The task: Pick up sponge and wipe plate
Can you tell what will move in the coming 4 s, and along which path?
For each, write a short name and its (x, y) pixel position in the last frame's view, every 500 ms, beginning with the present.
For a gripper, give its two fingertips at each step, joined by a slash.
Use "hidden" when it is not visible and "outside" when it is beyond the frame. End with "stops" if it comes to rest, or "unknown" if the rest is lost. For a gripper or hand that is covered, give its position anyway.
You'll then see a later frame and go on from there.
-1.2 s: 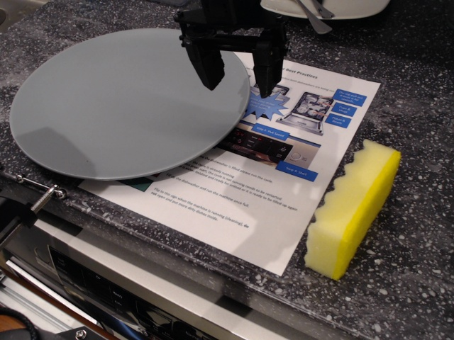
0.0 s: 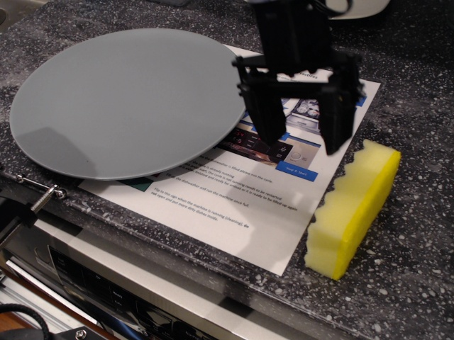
yellow sponge: (353, 209) (353, 209) (359, 210) (342, 190) (277, 83) (198, 101) (143, 103) (124, 87) (118, 89)
black robot gripper: (271, 145)/(330, 154) (294, 206)/(361, 228) (319, 228)/(389, 257) (311, 207)/(348, 223) (239, 81)/(260, 95) (160, 106)/(178, 119) (105, 110)/(121, 122) (86, 88)/(101, 100) (75, 91)/(89, 103)

